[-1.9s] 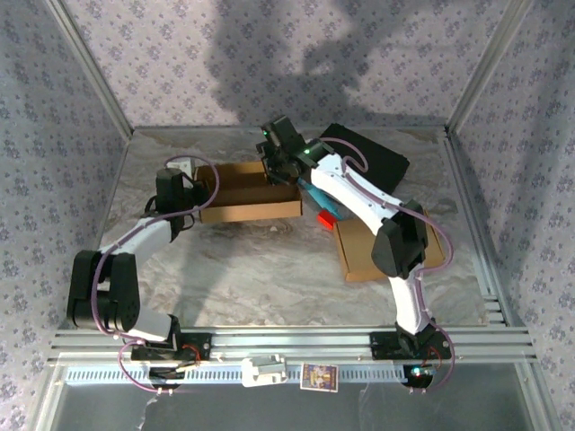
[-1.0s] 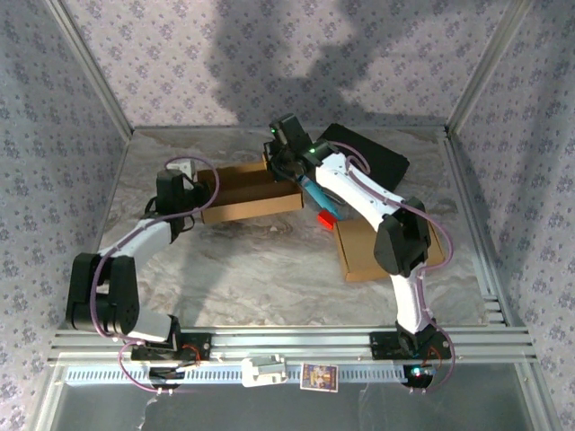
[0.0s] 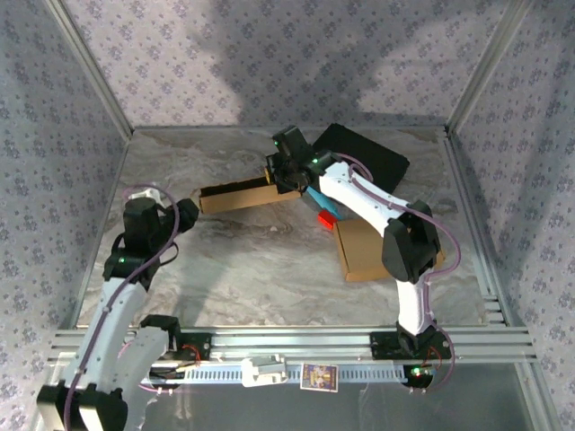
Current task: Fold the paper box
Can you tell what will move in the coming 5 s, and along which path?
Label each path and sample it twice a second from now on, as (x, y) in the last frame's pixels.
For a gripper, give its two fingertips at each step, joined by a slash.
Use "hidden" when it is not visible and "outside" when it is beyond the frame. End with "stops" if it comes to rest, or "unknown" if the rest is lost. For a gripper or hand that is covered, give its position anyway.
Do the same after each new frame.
brown cardboard box: (249, 194) (247, 200) (248, 206) (249, 217) (250, 223) (251, 223) (253, 224) (253, 224) (251, 222) (249, 221) (246, 219)
robot's left gripper: (184, 210)/(193, 204) (179, 210)/(185, 201) (189, 220)/(195, 210) (194, 227)/(200, 218) (195, 231)/(202, 223) (197, 235)/(204, 228) (199, 236)/(206, 229) (202, 236)/(207, 231) (204, 236)/(206, 234) (202, 236)/(202, 236) (201, 237)/(201, 237)
robot's right gripper: (269, 175)/(269, 176) (272, 202)/(272, 203) (275, 212)/(276, 213) (273, 232)/(277, 241) (281, 217)/(293, 237) (290, 199)/(302, 211) (297, 219)/(302, 223) (297, 219)/(303, 222) (306, 202)/(320, 208) (303, 204)/(317, 210) (294, 200)/(314, 213)

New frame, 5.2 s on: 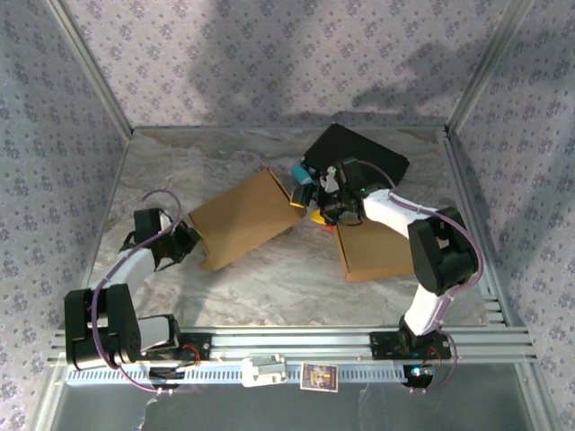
brown cardboard box: (245, 218) (243, 216) (242, 216) (241, 216) (240, 216) (240, 215) (245, 219) (250, 224) (267, 233) stops
robot's left gripper: (200, 238)/(200, 238) (198, 239)/(198, 239) (198, 238)/(198, 238) (195, 237)/(195, 237) (194, 237)/(194, 237) (194, 237)/(194, 237) (185, 230)/(190, 223) (225, 161)/(236, 163) (240, 221)/(247, 244) (246, 233)/(249, 256) (246, 236)/(249, 253)
robot's right gripper: (292, 202)/(310, 216) (281, 178)/(300, 184) (272, 191)/(288, 198) (270, 191)/(284, 199) (272, 184)/(287, 192) (262, 194)/(275, 201) (263, 194)/(271, 203) (279, 200)/(287, 215) (297, 220)/(304, 235) stops

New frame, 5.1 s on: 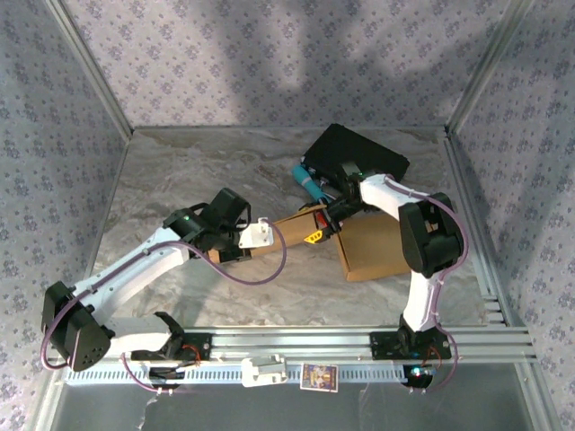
brown cardboard box: (267, 235) (264, 238) (261, 236) (260, 234) (258, 233) (256, 231) (254, 230) (256, 234) (257, 238) stops
robot's right gripper: (297, 224)/(305, 240) (309, 204)/(321, 228) (329, 195)/(340, 215) (300, 214)/(310, 228) (297, 215)/(307, 226) (296, 215)/(306, 225) (295, 212)/(306, 222) (325, 182)/(339, 181) (322, 210)/(332, 197) (315, 209)/(319, 203) (316, 209)/(316, 209)

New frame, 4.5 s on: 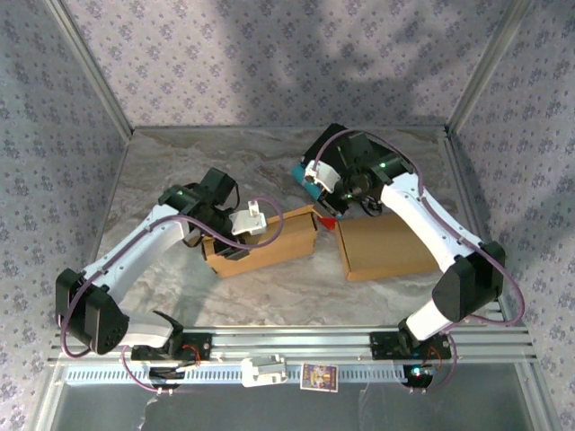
brown cardboard box: (259, 242) (259, 242) (260, 242) (261, 242) (263, 244) (264, 244) (265, 244) (268, 249) (272, 255) stops
robot's left gripper: (244, 238)/(247, 253) (244, 237)/(248, 252) (243, 237)/(247, 251) (245, 233)/(250, 249) (246, 232)/(253, 248) (246, 231)/(254, 249) (249, 227)/(258, 244) (256, 231)/(268, 259) (261, 244)/(271, 275) (261, 247)/(270, 276) (263, 249)/(270, 267)
robot's right gripper: (315, 209)/(319, 203) (316, 209)/(316, 209) (312, 211)/(312, 211) (315, 209)/(315, 209) (315, 210)/(316, 210) (316, 213)/(316, 213) (315, 213)/(316, 213) (316, 215)/(316, 215) (315, 215)/(316, 215) (316, 215)/(316, 215) (321, 215)/(327, 214)

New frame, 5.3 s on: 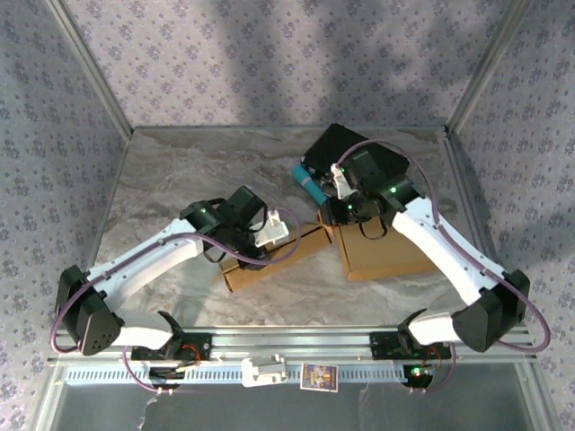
brown cardboard box: (273, 252) (272, 256) (272, 255) (271, 254) (256, 244) (251, 242) (254, 245) (255, 241) (254, 240) (253, 235) (251, 223)
robot's left gripper: (263, 252)/(267, 261) (267, 257)/(267, 258) (267, 258)/(268, 258) (266, 256)/(266, 256) (257, 242)/(265, 251) (258, 246)/(267, 256) (255, 262)/(266, 271) (229, 233)/(252, 237) (198, 260)/(214, 246) (203, 246)/(206, 242) (201, 231)/(201, 230)
robot's right gripper: (324, 216)/(334, 215) (330, 233)/(340, 234) (326, 262)/(331, 262) (297, 270)/(304, 268) (285, 240)/(292, 238) (294, 230)/(299, 229) (312, 194)/(323, 196) (281, 209)/(297, 209) (286, 219)/(302, 221) (287, 219)/(302, 224) (283, 214)/(298, 219)

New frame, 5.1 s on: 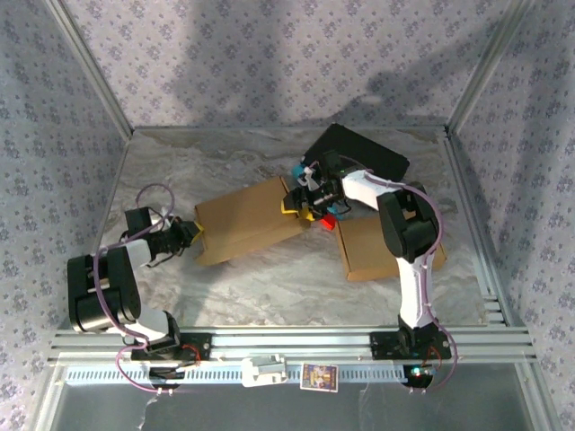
brown cardboard box: (251, 220) (245, 214) (263, 205) (268, 233) (267, 238) (266, 242) (264, 244) (260, 240) (256, 236) stops
robot's left gripper: (201, 231)/(202, 230) (197, 230)/(200, 225) (214, 201)/(243, 208) (237, 213)/(258, 246) (255, 226)/(262, 262) (254, 238)/(259, 258) (251, 240)/(256, 259) (245, 231)/(252, 246) stops
robot's right gripper: (282, 211)/(296, 217) (277, 202)/(286, 210) (297, 194)/(304, 205) (304, 213)/(312, 225) (307, 217)/(316, 229) (306, 223)/(317, 239) (325, 196)/(339, 212) (331, 192)/(346, 193) (309, 199)/(323, 189) (306, 201)/(315, 193) (310, 196)/(310, 195)

